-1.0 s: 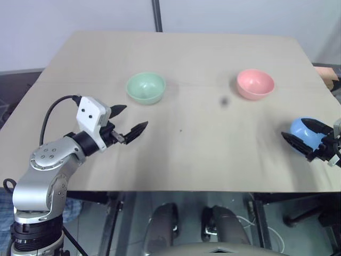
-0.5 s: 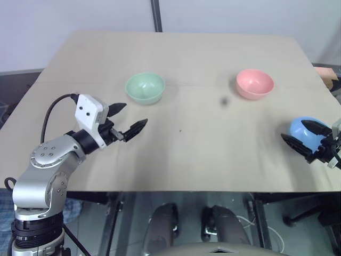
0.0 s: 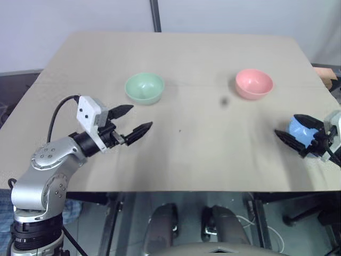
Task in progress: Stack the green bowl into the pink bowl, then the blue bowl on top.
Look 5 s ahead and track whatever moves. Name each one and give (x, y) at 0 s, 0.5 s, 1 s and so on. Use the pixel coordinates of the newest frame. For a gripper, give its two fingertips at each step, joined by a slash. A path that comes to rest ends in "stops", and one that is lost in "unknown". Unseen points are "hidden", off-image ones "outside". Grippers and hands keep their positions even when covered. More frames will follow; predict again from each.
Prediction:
pink bowl: (255, 84) (254, 83) (251, 82) (240, 82) (202, 120) (202, 129) (203, 129) stops
left gripper: (134, 106)/(153, 122) (142, 109)/(159, 127) (149, 112)/(164, 132) (148, 115)/(164, 135) (152, 118)/(167, 140) (153, 118)/(167, 140) (147, 105)/(161, 126) (141, 92)/(156, 112) (142, 88)/(155, 109) (144, 93)/(158, 113) (153, 98)/(158, 104)
right gripper: (294, 115)/(274, 130) (269, 101)/(257, 112) (247, 90)/(241, 97) (238, 91)/(233, 98) (206, 135)/(201, 143) (207, 137)/(204, 150) (228, 128)/(221, 141) (249, 119)/(239, 132) (262, 110)/(249, 123) (258, 105)/(247, 120) (258, 108)/(247, 124)

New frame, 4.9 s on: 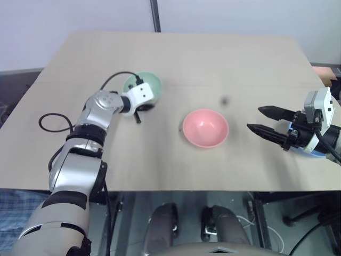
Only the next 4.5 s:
green bowl: (142, 89) (163, 79) (199, 98) (208, 120) (206, 126) stops
blue bowl: (312, 138) (312, 138) (312, 138) (312, 138) (312, 138) (312, 137) (313, 134) (306, 129) (242, 109) (211, 119)
left gripper: (149, 100)/(155, 106) (167, 91)/(172, 97) (194, 113)/(193, 121) (212, 106)/(205, 122) (186, 92)/(186, 109) (160, 92)/(164, 108) (149, 92)/(152, 109) (142, 95)/(145, 112) (140, 104)/(141, 121) (138, 105)/(139, 122)
right gripper: (258, 108)/(247, 125) (258, 107)/(247, 123) (257, 107)/(246, 124) (257, 107)/(246, 124) (270, 110)/(257, 123) (286, 116)/(272, 127) (294, 124)/(283, 136) (293, 129)/(283, 138) (237, 121)/(229, 130) (212, 115)/(209, 129)

